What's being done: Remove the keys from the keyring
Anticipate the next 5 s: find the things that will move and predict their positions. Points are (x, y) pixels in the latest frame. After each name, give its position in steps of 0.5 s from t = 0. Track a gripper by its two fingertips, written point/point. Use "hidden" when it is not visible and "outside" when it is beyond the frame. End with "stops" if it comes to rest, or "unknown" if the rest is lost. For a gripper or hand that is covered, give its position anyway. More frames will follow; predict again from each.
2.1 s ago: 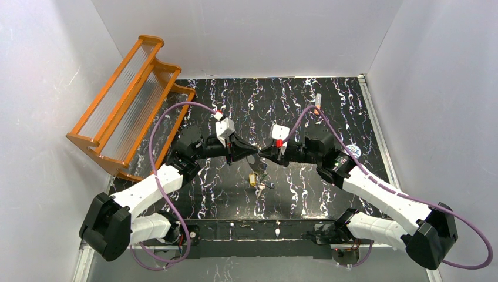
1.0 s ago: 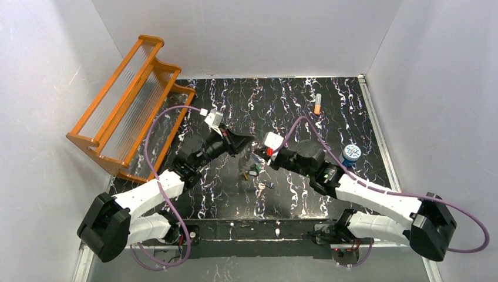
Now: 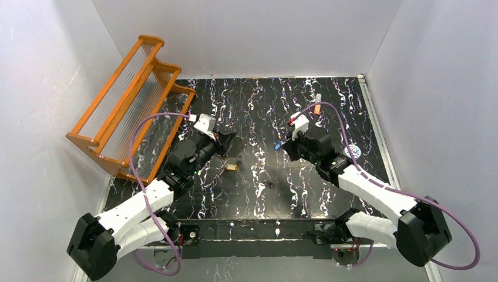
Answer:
large flat metal keyring: (235, 146) (232, 150) (238, 154) (242, 156) (243, 156) (245, 159) (244, 157) (239, 155) (236, 154) (236, 155) (244, 157)
key with blue tag: (279, 146) hidden hidden hidden hidden hidden (289, 157) stops
key with blue tag: hidden hidden hidden hidden hidden (258, 153) (257, 149) (253, 148) (250, 148) (252, 146) (252, 141)
key with yellow tag: (232, 167) (229, 168) (234, 167) (234, 167) (244, 166) (260, 177) (258, 181) (237, 172) (236, 167) (239, 172) (249, 178)
key with green tag: hidden (240, 167) (247, 168) (250, 167) (248, 167) (263, 175) hidden (249, 161) (243, 160) (248, 159) (262, 161)
robot's left gripper: (236, 131)/(236, 131) (236, 135)/(236, 135) (240, 138)/(240, 139) (245, 141)/(246, 141) (246, 140)/(246, 140) (241, 138)/(241, 139) (241, 139)/(241, 139) (241, 141)/(241, 141) (241, 143)/(242, 143) (236, 143)/(236, 143) (231, 137)/(238, 145)
robot's right gripper: (283, 145)/(283, 145) (276, 152)/(285, 147) (257, 155)/(262, 146) (249, 160)/(252, 150) (248, 157)/(248, 155) (257, 153)/(257, 153) (255, 150)/(255, 150) (248, 150)/(248, 149) (244, 149)/(244, 149) (253, 144)/(253, 144) (254, 142)/(254, 142)

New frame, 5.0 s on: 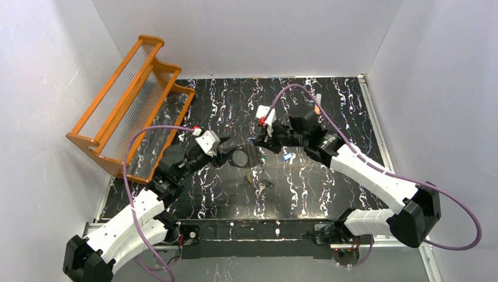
large flat metal keyring: (244, 157) (243, 156) (249, 163) (250, 164) (255, 165) (259, 165) (256, 169) (254, 165) (248, 167) stops
key with yellow tag: (249, 178) (246, 171) (255, 178) (256, 173) (258, 170) (257, 174) (257, 185) (257, 177) stops
key with green tag: (262, 160) (254, 164) hidden (249, 157) (243, 161) (245, 162) (245, 166) hidden hidden hidden hidden
robot's left gripper: (231, 137)/(237, 145) (236, 134)/(243, 146) (248, 141)/(250, 150) (250, 148)/(250, 151) (249, 150)/(250, 153) (250, 148)/(250, 148) (249, 146)/(250, 149) (247, 143)/(249, 154) (250, 152)/(250, 155) (250, 153)/(250, 153) (251, 147)/(251, 148)
robot's right gripper: (254, 142)/(254, 142) (256, 144)/(256, 144) (257, 146)/(257, 146) (257, 146)/(257, 146) (257, 147)/(257, 147) (263, 144)/(263, 144) (263, 150)/(263, 150) (258, 148)/(258, 148) (258, 150)/(258, 150) (261, 149)/(261, 149) (266, 150)/(266, 150)

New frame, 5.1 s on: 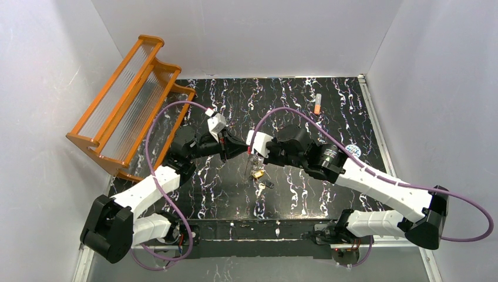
large flat metal keyring: (250, 164) (252, 163) (256, 163) (259, 162) (262, 163) (258, 167) stops

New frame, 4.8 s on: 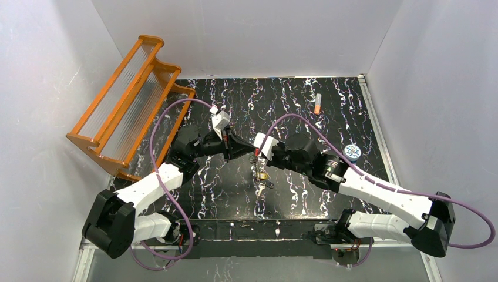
large flat metal keyring: (257, 165) (259, 165) (256, 167) (252, 170) (245, 172) (247, 169) (261, 170) (261, 164) (252, 165) (248, 161) (248, 161)
key with yellow tag: (262, 176) (260, 179) (248, 179) (242, 184) (231, 190) (236, 180) (249, 191) (262, 181) (255, 178) (256, 176) (256, 173)
key with green tag: hidden (245, 161) (241, 161) (237, 163) hidden hidden (246, 171) hidden hidden hidden hidden
robot's left gripper: (255, 148)/(255, 148) (255, 148)/(255, 149) (254, 148)/(254, 148) (254, 147)/(254, 147) (254, 146)/(254, 146) (255, 151)/(255, 151) (256, 155)/(256, 155) (257, 149)/(257, 150) (252, 144)/(253, 152) (226, 124)/(237, 137) (233, 139)/(242, 148)

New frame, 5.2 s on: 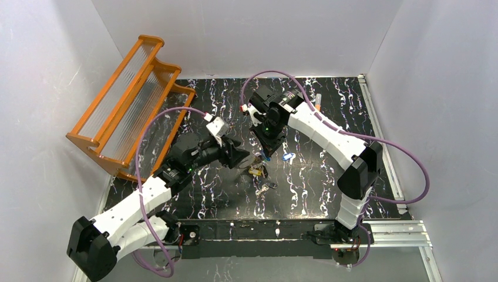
large flat metal keyring: (248, 161) (248, 161) (248, 161) (248, 161) (248, 161) (249, 162) (247, 163) (240, 160) (229, 154) (218, 153) (202, 169)
key with blue tag: (266, 157) (263, 157) (262, 157) (261, 156) (259, 155) (262, 161) (264, 168) (274, 156) (289, 160) (284, 162) (284, 162)
key with yellow tag: (256, 171) (256, 171) (256, 171) (256, 171) (256, 171) (256, 171) (255, 171) (253, 170) (242, 164) (231, 162) (217, 162)
robot's left gripper: (242, 144)/(250, 152) (251, 150)/(257, 153) (252, 152)/(258, 154) (252, 149)/(258, 151) (252, 148)/(253, 148) (251, 155)/(251, 155) (247, 151)/(248, 152) (240, 150)/(240, 150) (227, 141)/(228, 141) (214, 135)/(214, 135) (195, 141)/(204, 143)
robot's right gripper: (267, 156)/(267, 156) (264, 155)/(264, 155) (262, 156)/(262, 156) (262, 154)/(262, 154) (260, 155)/(260, 155) (264, 160)/(264, 160) (264, 171)/(264, 171) (282, 151)/(282, 151) (292, 156)/(294, 157) (300, 135)/(320, 135) (327, 133)/(351, 134)

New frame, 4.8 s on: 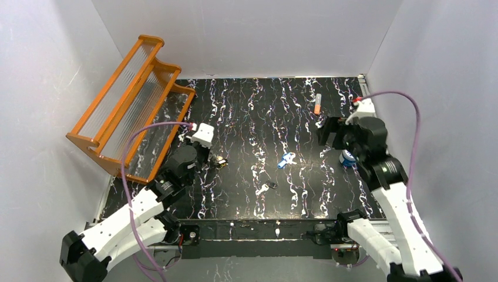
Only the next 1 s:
large flat metal keyring: (207, 158) (196, 179) (195, 180)
robot's left gripper: (205, 138)/(207, 138) (170, 141)/(192, 141) (145, 150)/(172, 147)
robot's right gripper: (318, 130)/(341, 131) (340, 137)/(365, 138) (349, 139)/(375, 146)

